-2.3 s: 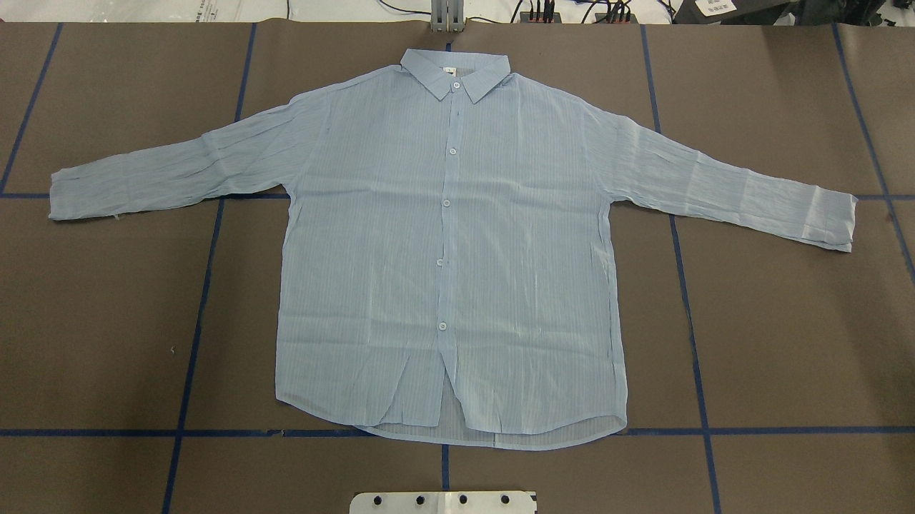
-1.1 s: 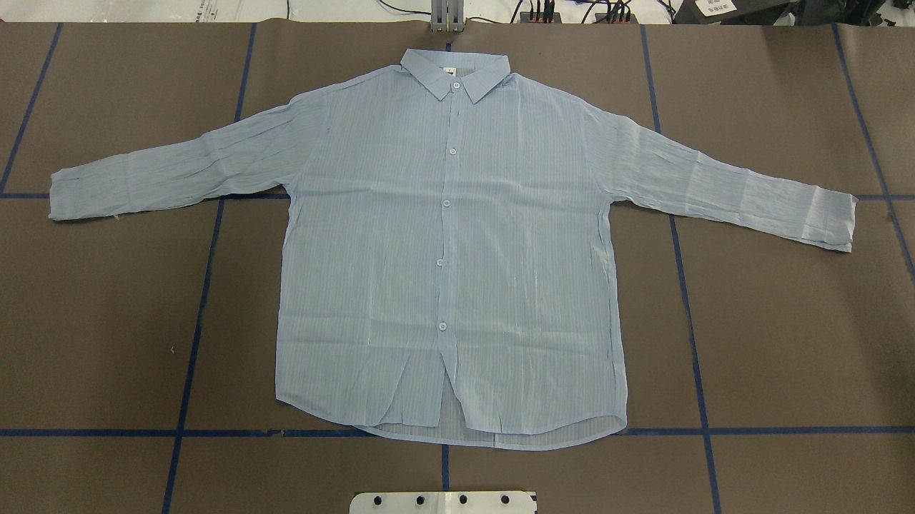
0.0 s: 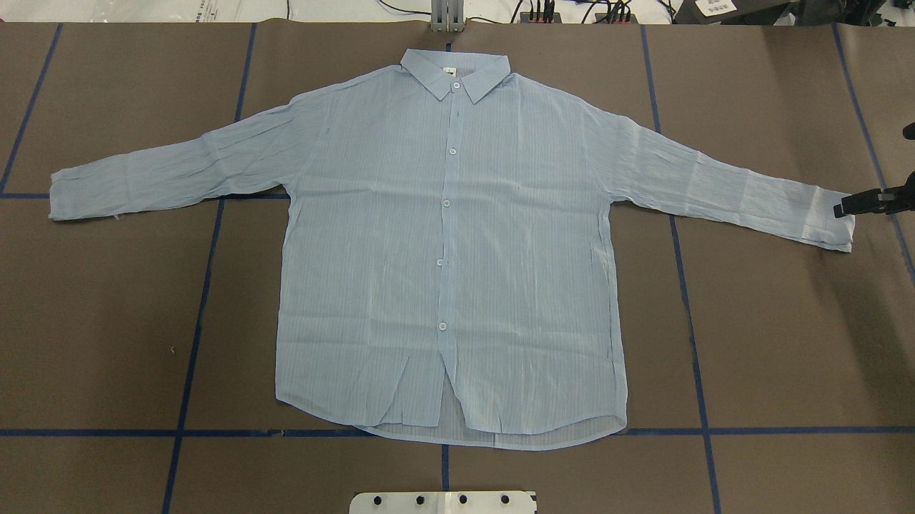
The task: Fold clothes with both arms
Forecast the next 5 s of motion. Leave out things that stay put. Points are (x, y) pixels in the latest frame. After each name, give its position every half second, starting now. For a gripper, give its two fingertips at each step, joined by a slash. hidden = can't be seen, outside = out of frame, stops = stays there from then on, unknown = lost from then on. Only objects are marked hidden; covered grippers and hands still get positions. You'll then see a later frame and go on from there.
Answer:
light blue button-up shirt: (452, 243) (452, 243) (452, 243) (452, 243) (452, 243) (451, 241) (443, 243) (434, 245) (426, 247) stops
robot's right gripper: (839, 211)/(886, 208) (825, 222)/(867, 219) (828, 227)/(863, 224) (829, 231)/(852, 230) (835, 228)/(836, 228) (817, 190)/(818, 190) (694, 135)/(694, 135) (541, 151)/(541, 151) (453, 159)/(453, 159) (412, 182)/(413, 182) (369, 196)/(392, 192)

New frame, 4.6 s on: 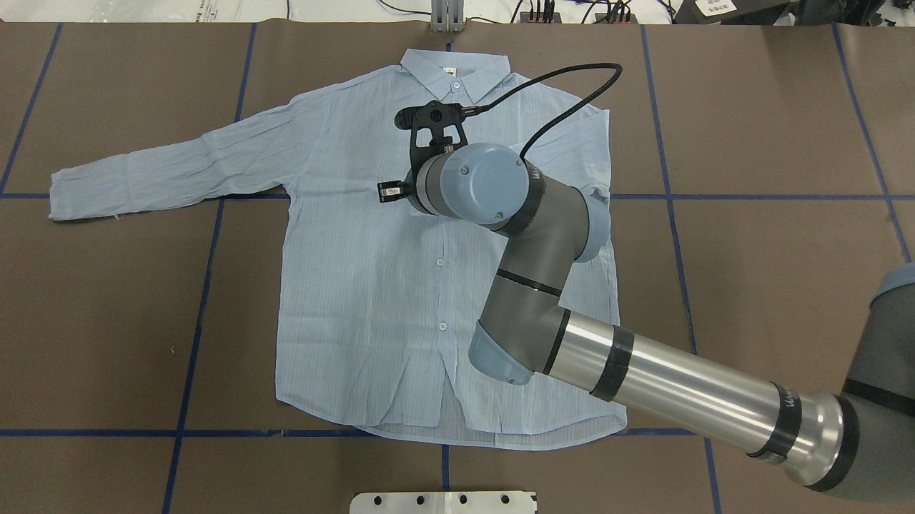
robot's right gripper: (407, 187)/(409, 187) (361, 196)/(390, 192) (376, 181)/(429, 177) (421, 184)/(471, 183) (423, 198)/(472, 199) (410, 204)/(457, 203) (361, 207)/(407, 205) (321, 212)/(374, 209) (381, 149)/(436, 148) (523, 96)/(577, 86) (667, 101)/(717, 90)

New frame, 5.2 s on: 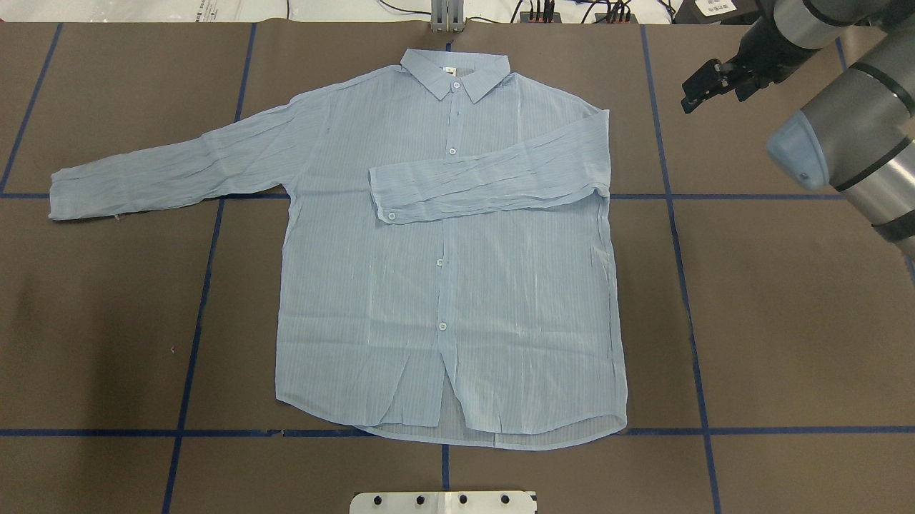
light blue button-up shirt: (423, 247) (423, 247) (423, 247) (423, 247) (423, 247) (423, 247) (423, 247) (424, 247) (430, 249) (439, 251) (447, 254)
robot's left gripper: outside outside outside/(28, 203) (21, 208)/(66, 208) (39, 212)/(77, 213) (50, 210)/(79, 211) (51, 210)/(79, 211) (68, 208)/(69, 208) (103, 174)/(104, 174) (231, 154)/(232, 154) (367, 165)/(367, 164)
robot's right gripper: (683, 108)/(733, 96) (715, 120)/(765, 110) (736, 129)/(788, 118) stops

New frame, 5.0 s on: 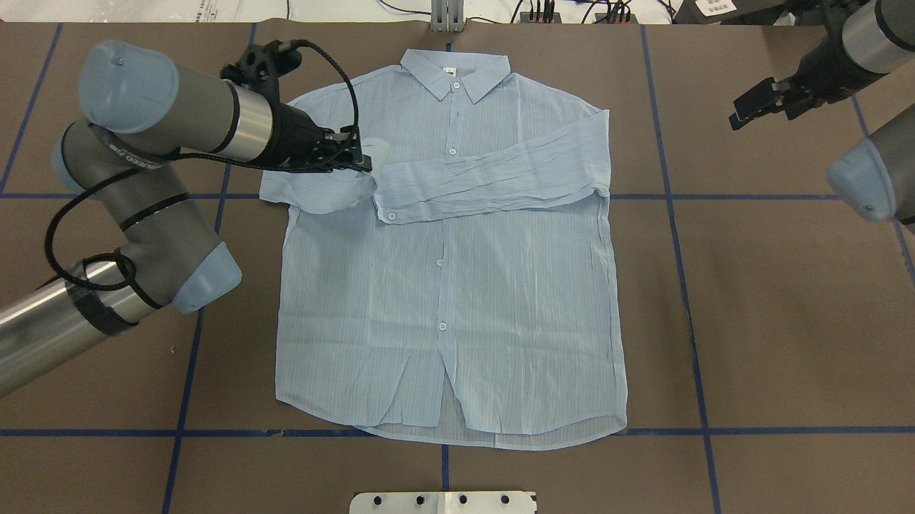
robot's left gripper: (370, 165)/(371, 165) (447, 170)/(447, 170) (480, 206)/(481, 205) (513, 253)/(537, 248) (482, 277)/(533, 271) (392, 301)/(446, 302) (303, 332)/(358, 333) (272, 369)/(328, 369) (269, 369)/(321, 369) (264, 370)/(313, 370) (268, 374)/(310, 372)
robot's right gripper: (733, 124)/(784, 114) (732, 124)/(784, 114) (731, 123)/(783, 113) (731, 123)/(783, 114) (711, 133)/(764, 129) (658, 214)/(715, 213) (605, 325)/(666, 328) (587, 373)/(647, 375) stops

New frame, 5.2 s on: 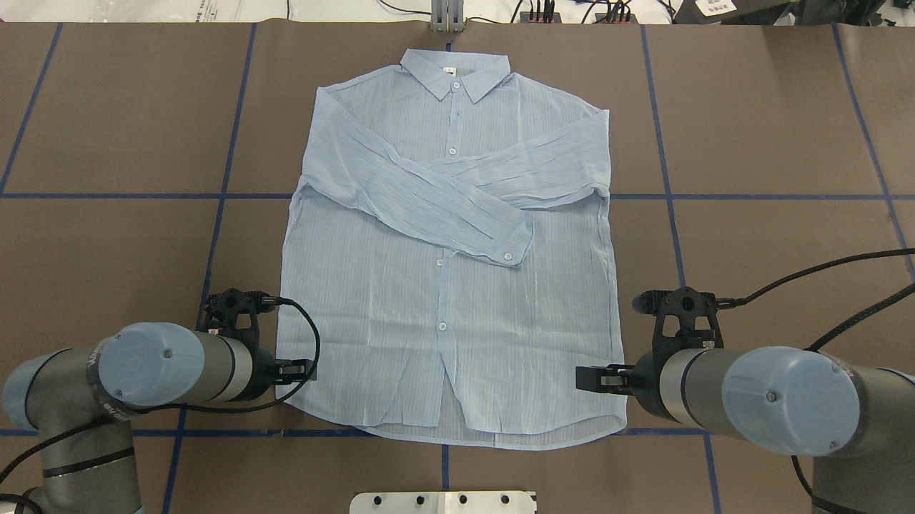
light blue button-up shirt: (453, 257) (453, 257) (453, 257) (454, 257) (455, 257) (455, 257) (455, 257) (455, 257) (456, 278) (458, 321) (454, 316)
robot's left gripper: (270, 374)/(309, 372) (282, 374)/(304, 373) (293, 374)/(293, 374) (298, 373)/(298, 373) (303, 372)/(303, 372) (304, 371)/(304, 371) (304, 372)/(304, 372) (304, 372)/(304, 372) (295, 387)/(295, 387) (277, 458)/(277, 458) (287, 433)/(287, 433)
robot's right gripper: (586, 375)/(646, 377) (586, 376)/(646, 377) (587, 378)/(647, 379) (596, 384)/(655, 387) (603, 400)/(654, 402) (608, 413)/(642, 413) (609, 419)/(637, 418) (621, 421)/(622, 421) (631, 418)/(631, 418) (670, 452)/(670, 452) (642, 400)/(642, 400)

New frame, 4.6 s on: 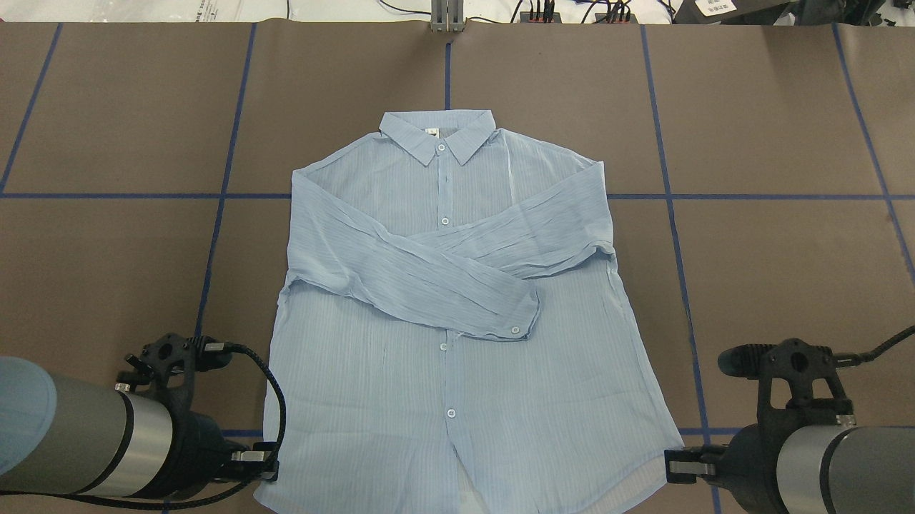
light blue button-up shirt: (459, 334) (452, 310) (451, 255) (450, 240) (450, 235) (449, 227) stops
robot's left gripper: (275, 466)/(275, 466) (293, 406)/(293, 406) (301, 287)/(301, 287) (304, 216)/(304, 216) (309, 193)/(309, 193) (304, 173)/(304, 173) (299, 166)/(299, 166) (299, 176)/(309, 176) (276, 218)/(324, 218) (275, 274)/(324, 276) (284, 303)/(324, 304)
robot's right gripper: (677, 456)/(677, 456) (628, 374)/(628, 374) (598, 252)/(598, 252) (587, 170)/(587, 170) (591, 158)/(591, 158) (602, 152)/(602, 152) (611, 152)/(611, 152) (598, 157)/(627, 158) (582, 161)/(636, 164) stops

